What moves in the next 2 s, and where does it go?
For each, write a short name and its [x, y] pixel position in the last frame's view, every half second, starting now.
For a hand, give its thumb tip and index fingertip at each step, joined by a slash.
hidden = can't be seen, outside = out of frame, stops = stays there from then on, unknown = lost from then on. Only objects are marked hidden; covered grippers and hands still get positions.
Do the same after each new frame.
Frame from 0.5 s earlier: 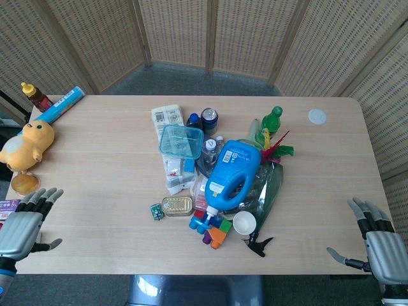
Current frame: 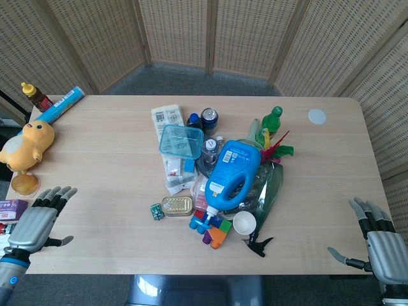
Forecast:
left robot hand: [73, 237]/[76, 189] [126, 222]/[142, 180] [159, 223]/[180, 184] [169, 225]/[182, 189] [173, 221]/[184, 194]

